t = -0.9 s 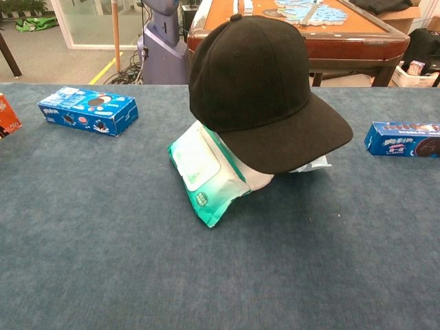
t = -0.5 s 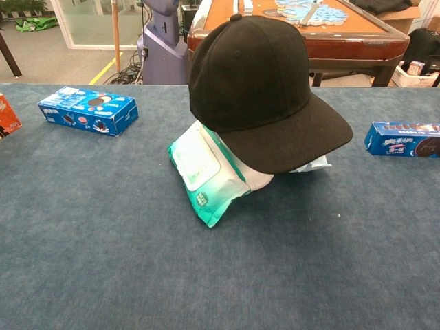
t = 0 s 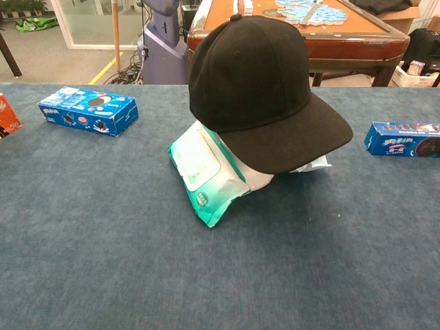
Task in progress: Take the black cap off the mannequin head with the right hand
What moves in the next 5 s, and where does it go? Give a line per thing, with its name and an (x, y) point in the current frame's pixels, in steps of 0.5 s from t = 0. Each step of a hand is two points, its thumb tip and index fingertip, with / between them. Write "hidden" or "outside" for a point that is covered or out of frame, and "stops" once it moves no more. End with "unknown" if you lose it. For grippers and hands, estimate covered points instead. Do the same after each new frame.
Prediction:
black baseball cap: (265, 94) (265, 94) (265, 94) (264, 94) (263, 92) (260, 80) (256, 68) (255, 55) (260, 48) (263, 43) (265, 33)
right robot hand: outside (401, 151)/(399, 113) (350, 152)/(346, 113) (327, 154)/(322, 111) (312, 149)/(308, 102) (308, 129)/(306, 83) (312, 111)/(314, 90) (306, 86)/(312, 72) (300, 53)/(309, 38) (299, 32)/(309, 15) (303, 21)/(314, 8)

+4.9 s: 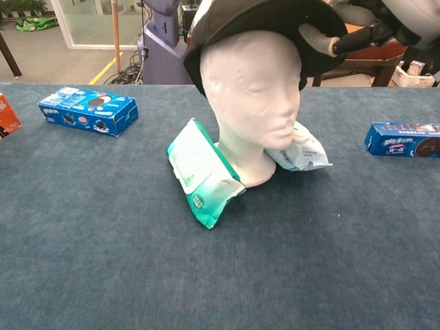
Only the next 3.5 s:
black baseball cap: (263, 33) (274, 31) (318, 37) (361, 38) (384, 75) (394, 131) (398, 167) (398, 167)
right robot hand: (300, 27)/(311, 10) (316, 0)/(324, 0) outside (397, 1)/(406, 0) (417, 66)/(418, 33) (431, 136)/(429, 98) (438, 177)/(434, 140) outside

